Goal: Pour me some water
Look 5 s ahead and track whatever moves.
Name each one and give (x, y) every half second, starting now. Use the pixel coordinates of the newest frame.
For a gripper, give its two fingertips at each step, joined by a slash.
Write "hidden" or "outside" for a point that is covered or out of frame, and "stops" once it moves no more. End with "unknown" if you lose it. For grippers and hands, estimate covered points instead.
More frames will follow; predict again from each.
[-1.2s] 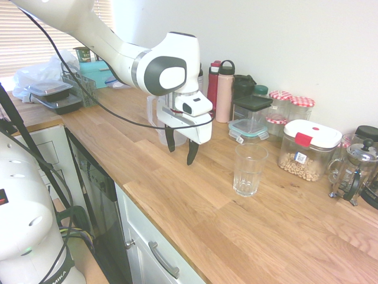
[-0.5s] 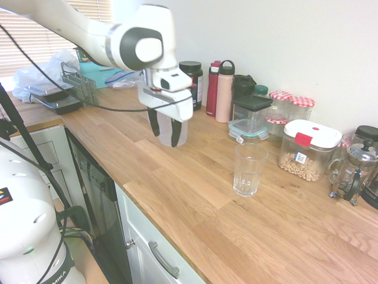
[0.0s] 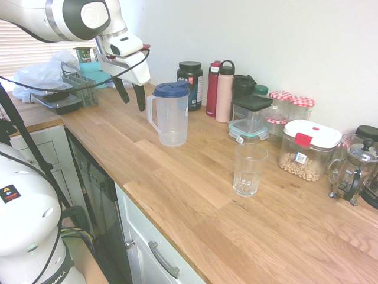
clear pitcher with blue lid: (171, 114) (171, 114) (171, 113) (171, 112) (170, 111) (164, 108) (168, 122) (205, 165) (244, 191) (262, 186) (274, 180)
gripper: (143, 108)/(128, 101) (161, 110)/(148, 105) (161, 110)/(150, 105) (159, 107)/(153, 104) (157, 106)/(156, 105) (150, 94)/(149, 93) (147, 108)/(145, 107) (189, 161)/(186, 160) (252, 187)/(248, 187) (275, 156)/(271, 156) (277, 144)/(274, 144)

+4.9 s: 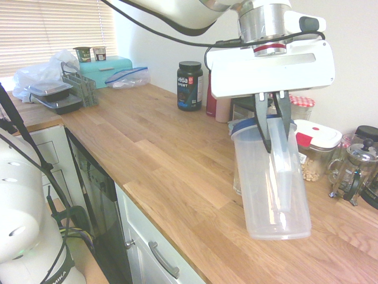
clear pitcher with blue lid: (272, 179) (284, 182) (292, 179) (288, 184) (259, 176) (205, 162) (143, 119) (142, 109) (155, 111) (161, 113) (162, 114)
gripper: (277, 144)/(274, 144) (283, 143)/(280, 144) (294, 142)/(291, 142) (290, 161)/(286, 161) (257, 167)/(254, 166) (187, 157)/(185, 156) (115, 105)/(114, 105) (127, 99)/(126, 99) (143, 104)/(143, 104) (146, 107)/(145, 106) (145, 113)/(142, 111)

